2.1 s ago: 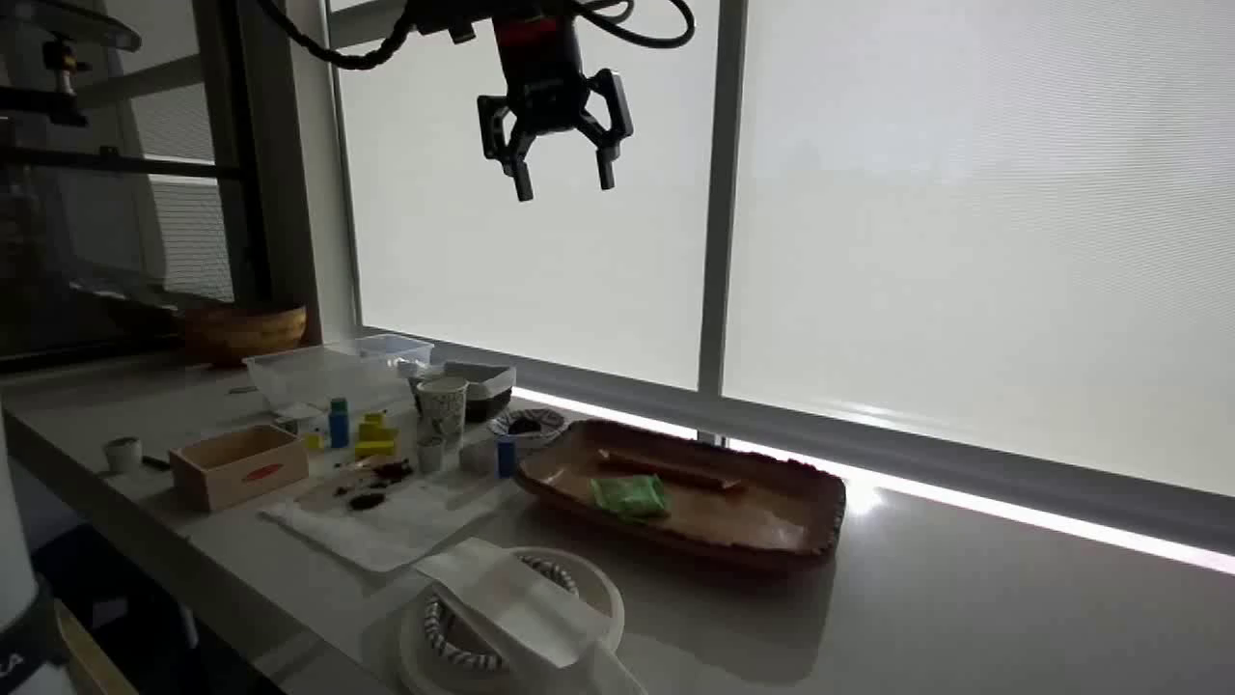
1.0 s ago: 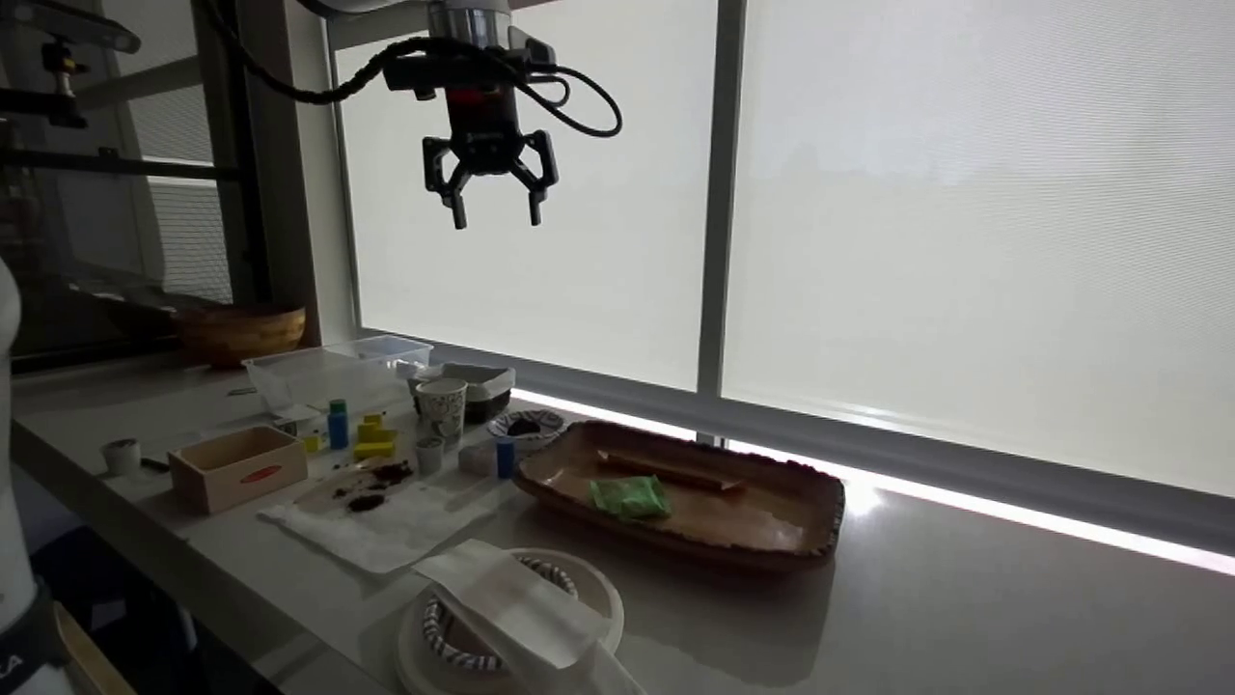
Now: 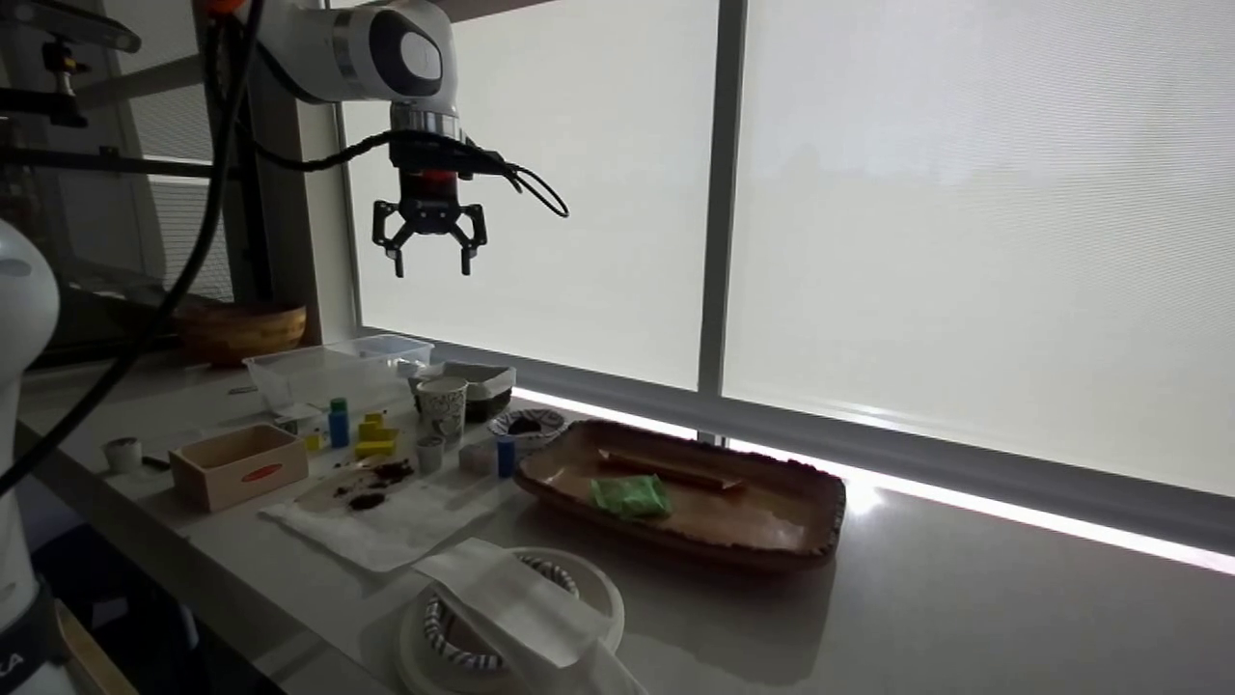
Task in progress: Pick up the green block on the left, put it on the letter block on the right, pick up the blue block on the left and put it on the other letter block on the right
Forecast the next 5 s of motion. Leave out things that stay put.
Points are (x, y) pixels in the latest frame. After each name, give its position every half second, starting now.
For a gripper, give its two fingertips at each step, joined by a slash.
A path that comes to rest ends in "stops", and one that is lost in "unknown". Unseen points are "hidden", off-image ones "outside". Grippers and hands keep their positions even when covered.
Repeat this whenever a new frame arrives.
gripper: (466, 274)/(405, 277) (453, 283)/(395, 285) (404, 305)/(357, 306) (385, 306)/(339, 301) (382, 306)/(336, 301) (353, 326)/(307, 325) (362, 332)/(315, 340) (379, 354)/(336, 361) (373, 361)/(338, 369) (346, 379)/(312, 386) (343, 390)/(309, 396)

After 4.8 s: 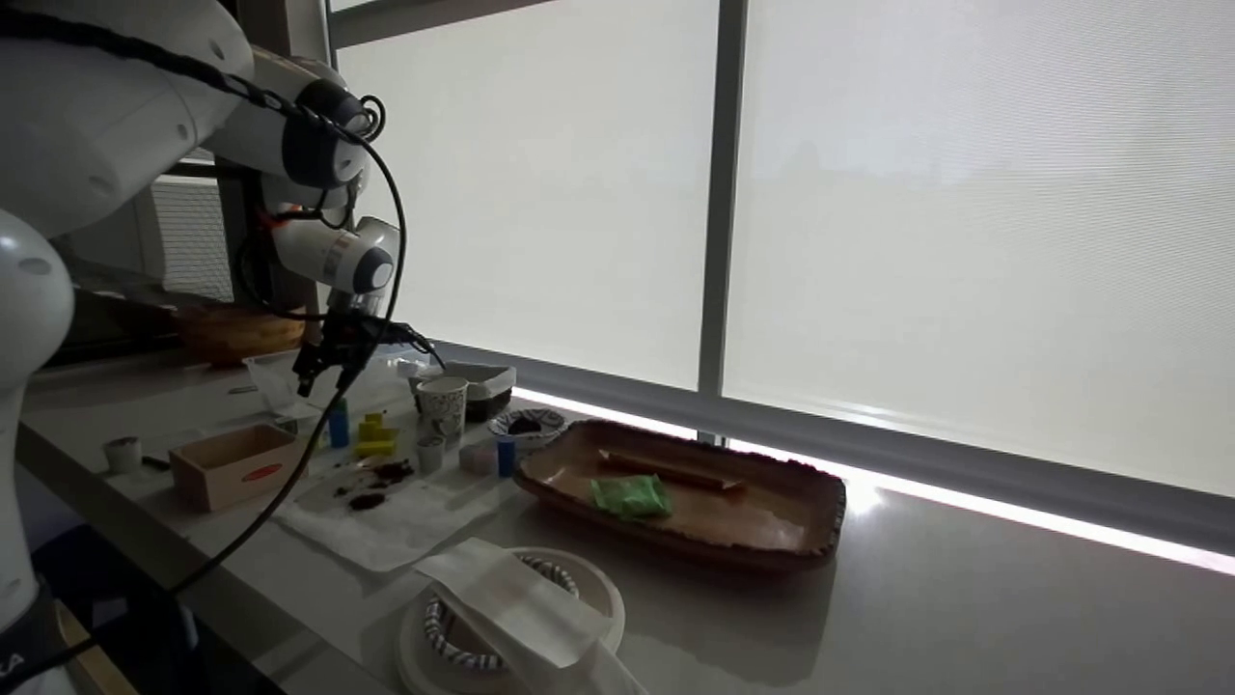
green cylinder block: (338, 415) (338, 415) (338, 415) (338, 415) (338, 415) (338, 415) (338, 402) (338, 368) (338, 334) stops
gripper: (341, 389)/(307, 395) (348, 391)/(313, 398) (347, 394)/(316, 401) (342, 400)/(321, 404) (347, 400)/(323, 405) (345, 402)/(326, 406) (344, 402)/(331, 405) (346, 373)/(333, 374) (347, 322)/(330, 320) (333, 318)/(313, 316) (351, 314)/(331, 312)

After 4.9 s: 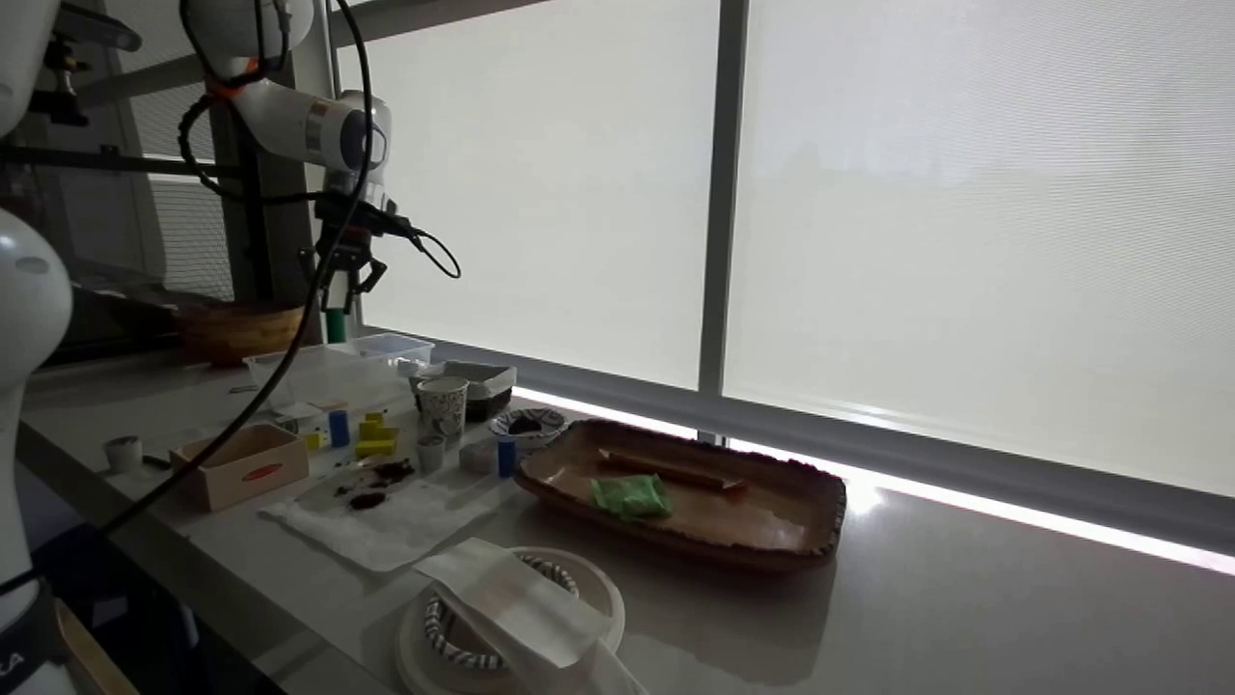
green cylinder block: (336, 326) (357, 342) (363, 350) (388, 364) (421, 388) (431, 410) (444, 418) (457, 424) (463, 426) stops
gripper: (347, 314)/(327, 312) (370, 327)/(350, 325) (367, 334)/(346, 332) (402, 348)/(383, 345) (430, 375)/(413, 372) (442, 395)/(426, 390) (455, 404)/(439, 398) (465, 411)/(451, 405) (470, 415)/(456, 408) stops

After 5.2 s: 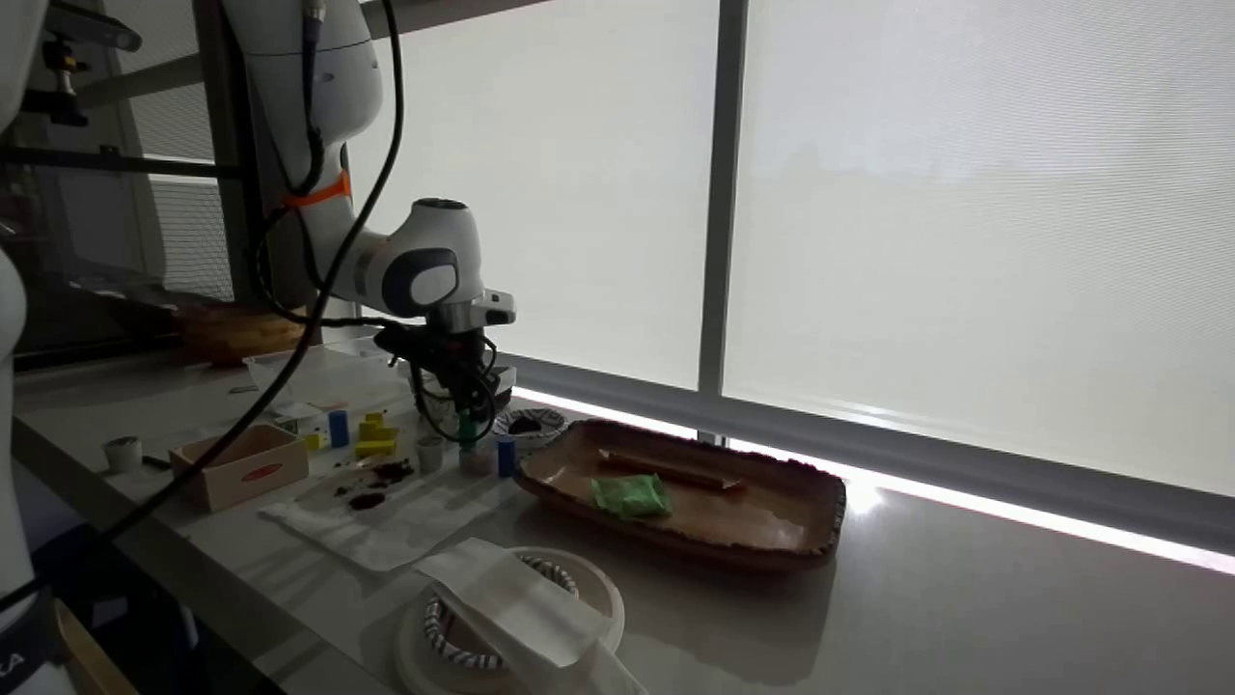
gripper: (475, 418)/(462, 411) (476, 421)/(462, 414) (479, 420)/(466, 414) (482, 421)/(462, 412) (489, 402)/(452, 388) (403, 358)/(353, 348) (362, 357)/(306, 345) (350, 355)/(292, 346) (338, 372)/(282, 374) (354, 391)/(301, 394) (358, 405)/(308, 406)

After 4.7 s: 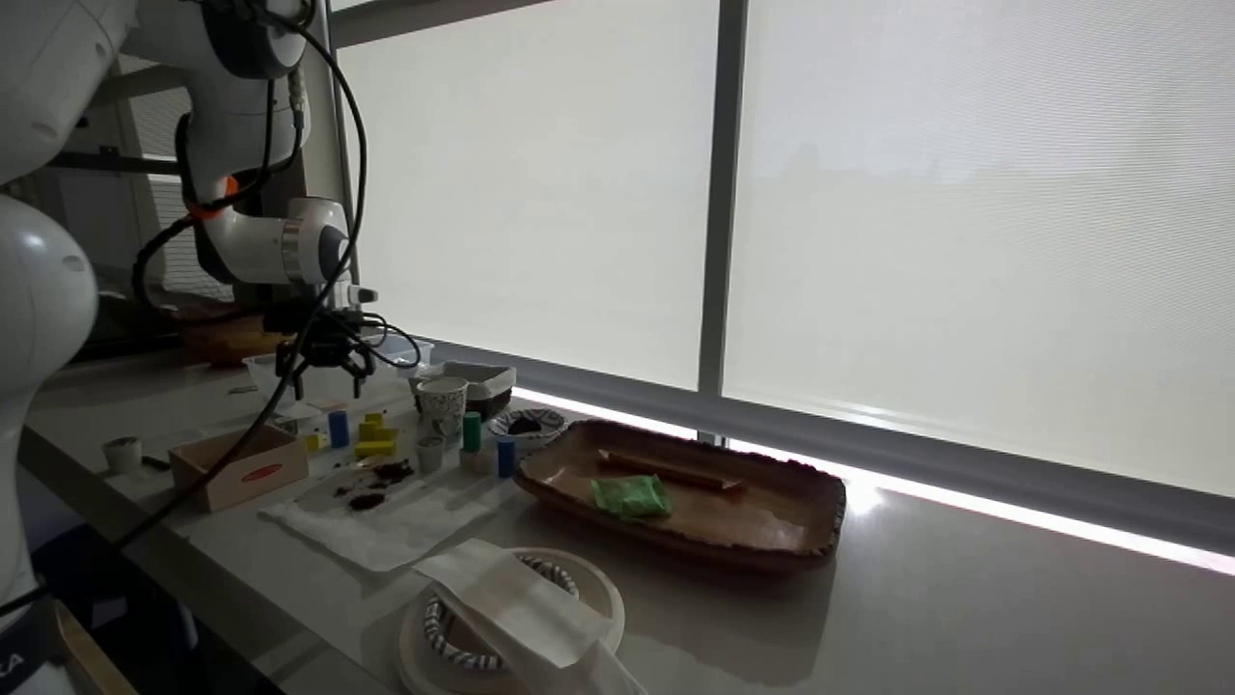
blue cylinder block: (340, 429) (340, 429) (338, 429) (337, 430) (336, 430) (331, 417) (302, 363) (313, 342) (359, 351) (394, 362) (425, 373)
gripper: (357, 395)/(304, 398) (356, 409)/(311, 410) (356, 415)/(314, 416) (355, 419)/(323, 420) (353, 422)/(327, 423) (348, 417)/(330, 417) (312, 349)/(293, 350) (309, 331)/(291, 333) (373, 344)/(360, 344) (428, 362)/(416, 361) (435, 366)/(423, 365)

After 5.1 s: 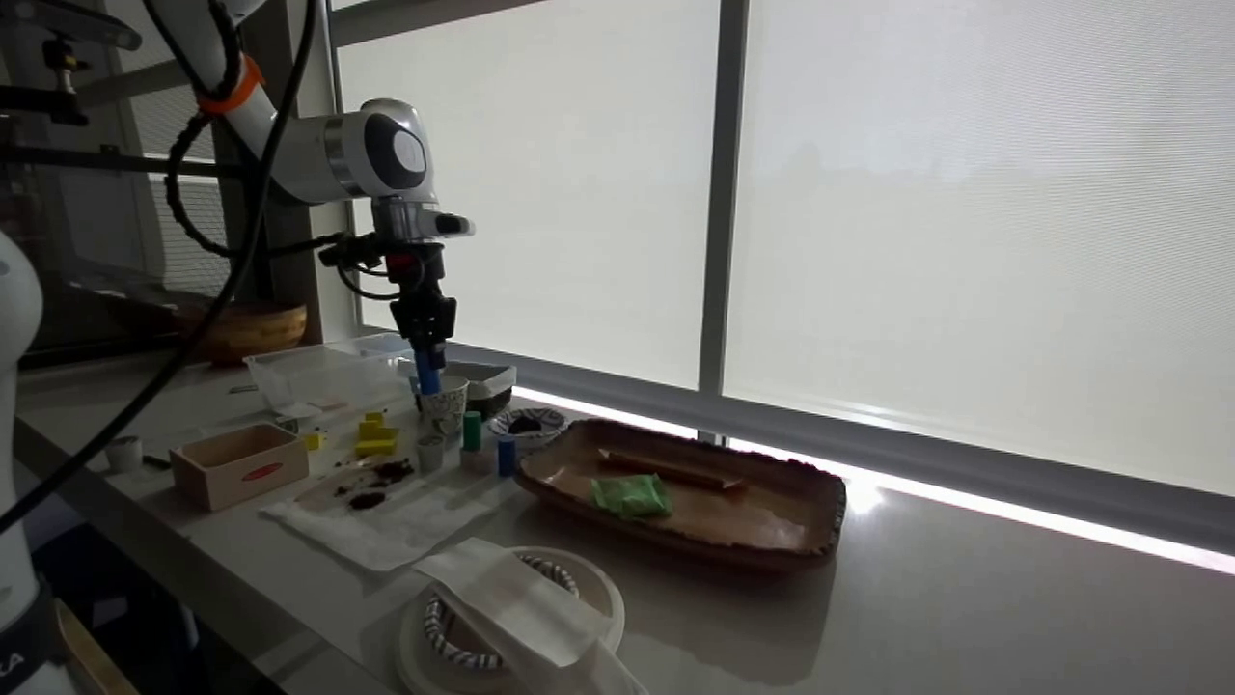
blue cylinder block: (428, 375) (450, 394) (458, 406) (464, 414) (470, 416) (476, 417) (477, 421) (480, 423) (481, 428) stops
gripper: (438, 368)/(427, 367) (464, 389)/(450, 388) (467, 405)/(454, 401) (477, 412)/(465, 408) (479, 412)/(470, 407) (486, 413)/(481, 407) (481, 417)/(479, 411) (484, 419)/(485, 413) (484, 425)/(487, 419) (486, 429)/(489, 423) (489, 433)/(493, 426)

